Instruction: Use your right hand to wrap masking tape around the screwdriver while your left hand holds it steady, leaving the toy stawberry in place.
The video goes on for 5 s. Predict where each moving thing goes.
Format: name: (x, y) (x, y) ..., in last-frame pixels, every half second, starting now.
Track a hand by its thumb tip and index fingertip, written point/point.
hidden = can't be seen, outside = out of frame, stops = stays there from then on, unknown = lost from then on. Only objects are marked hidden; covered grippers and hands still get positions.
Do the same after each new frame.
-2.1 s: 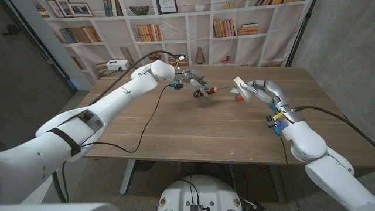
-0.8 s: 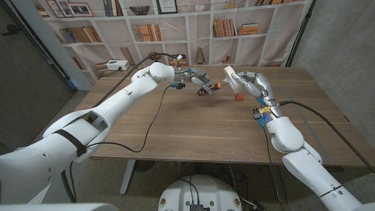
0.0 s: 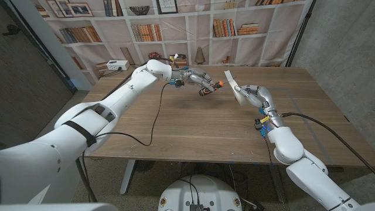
black and orange screwdriver: (214, 87) (216, 87) (218, 84) (220, 82) (221, 83) (221, 85) (221, 88) (219, 92) (218, 94) (216, 93) (214, 91)
masking tape roll: (238, 93) (240, 93) (240, 93) (239, 92) (238, 90) (237, 88) (238, 85) (238, 78) (236, 73) (234, 69) (238, 69)
left hand: (213, 91)/(213, 84) (213, 91)/(216, 88) (214, 85)/(217, 88) (215, 82)/(218, 89) (216, 83)/(218, 90) (216, 85)/(218, 92) (216, 88)/(218, 95) (216, 92)/(217, 99) (215, 93)/(216, 101) (213, 93)/(214, 99) (212, 91)/(212, 96)
right hand: (236, 88)/(241, 88) (238, 87)/(243, 88) (236, 87)/(242, 88) (235, 86)/(242, 86) (233, 84)/(240, 85) (233, 83)/(239, 83) (235, 80)/(240, 79) (239, 75)/(242, 73) (237, 66)/(243, 67) (235, 63)/(242, 63) (239, 63)/(246, 64)

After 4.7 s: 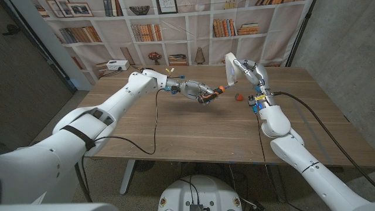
black and orange screwdriver: (215, 93) (213, 90) (210, 86) (210, 81) (209, 79) (214, 77) (218, 77) (220, 80) (220, 84) (217, 87) (214, 89)
masking tape roll: (233, 68) (240, 70) (247, 71) (249, 74) (249, 83) (247, 93) (247, 96) (244, 93) (239, 87) (235, 77) (235, 69)
left hand: (213, 93)/(213, 99) (211, 90)/(211, 95) (210, 88)/(208, 90) (209, 82)/(207, 86) (209, 79)/(206, 84) (212, 76)/(210, 83) (216, 76)/(215, 83) (217, 79)/(216, 86) (217, 82)/(215, 90) (214, 85)/(213, 93) (212, 87)/(209, 96)
right hand: (235, 62)/(242, 62) (241, 64)/(247, 64) (247, 66)/(253, 67) (248, 69)/(254, 70) (246, 78)/(253, 78) (240, 87)/(249, 88) (241, 89)/(248, 90) (238, 86)/(245, 87) (234, 81)/(240, 80) (231, 74)/(237, 71) (231, 64)/(238, 64)

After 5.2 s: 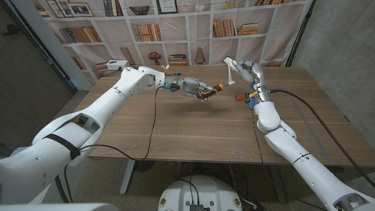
black and orange screwdriver: (213, 91) (211, 91) (207, 90) (204, 88) (200, 87) (197, 88) (196, 90) (195, 93) (194, 95) (192, 93) (193, 99)
masking tape roll: (236, 67) (240, 67) (246, 72) (248, 77) (247, 81) (244, 89) (242, 96) (241, 100) (240, 103) stops
left hand: (212, 88)/(208, 97) (210, 89)/(206, 97) (207, 90)/(201, 95) (204, 89)/(197, 93) (199, 89)/(193, 92) (196, 90)/(191, 90) (194, 92)/(190, 89) (193, 95)/(191, 91) (192, 97)/(191, 92) (189, 97)/(190, 90) (188, 98)/(189, 90)
right hand: (233, 62)/(240, 63) (239, 62)/(245, 63) (244, 67)/(250, 69) (245, 72)/(252, 73) (241, 78)/(249, 77) (237, 86)/(245, 84) (235, 92)/(242, 90) (233, 97)/(240, 93) (231, 101)/(238, 96) stops

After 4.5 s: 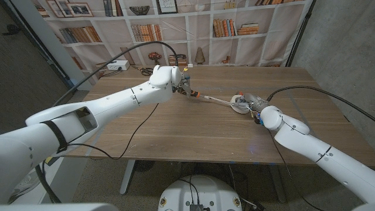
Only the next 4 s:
black and orange screwdriver: (192, 93) (193, 99) (195, 105) (196, 107) (196, 108) (197, 107) stops
masking tape roll: (241, 104) (243, 104) (244, 103) (245, 101) (245, 99) (241, 101) (235, 105) (231, 106) (230, 107)
left hand: (189, 97)/(190, 90) (188, 98)/(189, 90) (187, 98)/(188, 89) (187, 97)/(186, 86) (186, 96)/(184, 83) (185, 95)/(183, 81) (185, 93)/(183, 80) (186, 84)/(184, 73) (184, 71)/(181, 63)
right hand: (231, 104)/(238, 98) (230, 103)/(238, 97) (229, 103)/(238, 96) (228, 102)/(238, 94) (226, 100)/(238, 93) (225, 100)/(237, 92) (225, 101)/(235, 92) (230, 98)/(236, 92) (233, 84)/(236, 80)

